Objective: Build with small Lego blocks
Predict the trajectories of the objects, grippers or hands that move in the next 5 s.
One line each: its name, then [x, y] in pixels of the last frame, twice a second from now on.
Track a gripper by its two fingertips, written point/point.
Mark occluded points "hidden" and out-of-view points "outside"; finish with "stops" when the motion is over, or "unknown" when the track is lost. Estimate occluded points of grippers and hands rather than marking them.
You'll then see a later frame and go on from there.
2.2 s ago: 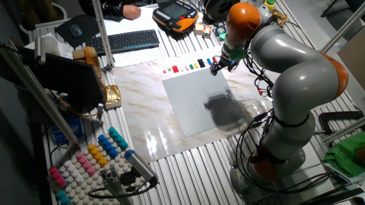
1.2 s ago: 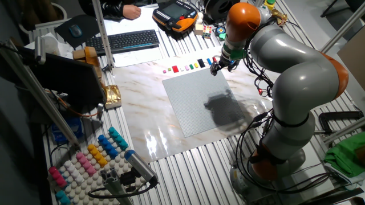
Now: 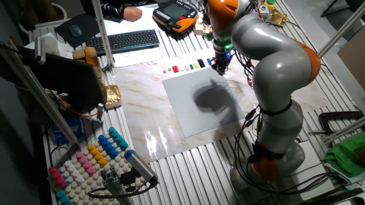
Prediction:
robot gripper: [221, 75]/[223, 74] [221, 75]/[223, 74] [221, 75]/[223, 74] [221, 75]/[223, 74] [220, 71]/[223, 70] [221, 66]/[223, 66] [221, 63]/[223, 62] [219, 60]/[222, 59] [218, 58]/[221, 57] stops

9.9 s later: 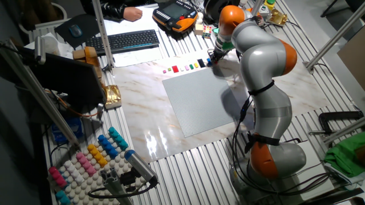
narrow red Lego brick: [215, 60] [215, 60] [215, 61] [216, 62] [217, 63] [217, 64] [217, 63] [217, 63] [216, 64] [207, 68] [205, 72]
robot gripper: [213, 62]/[217, 61] [213, 62]/[217, 61] [213, 62]/[217, 61] [214, 63]/[218, 62] [215, 64]/[219, 63] [216, 64]/[219, 63] [216, 64]/[219, 63] [216, 64]/[219, 63] [214, 64]/[218, 63] [205, 69]/[209, 68] [203, 73]/[207, 71]

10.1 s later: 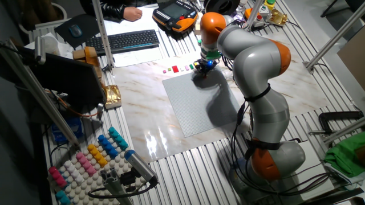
robot gripper: [202, 75]/[206, 73] [202, 75]/[205, 73] [202, 75]/[206, 74] [202, 74]/[206, 73] [202, 71]/[207, 69] [203, 65]/[209, 64] [204, 62]/[209, 61] stops

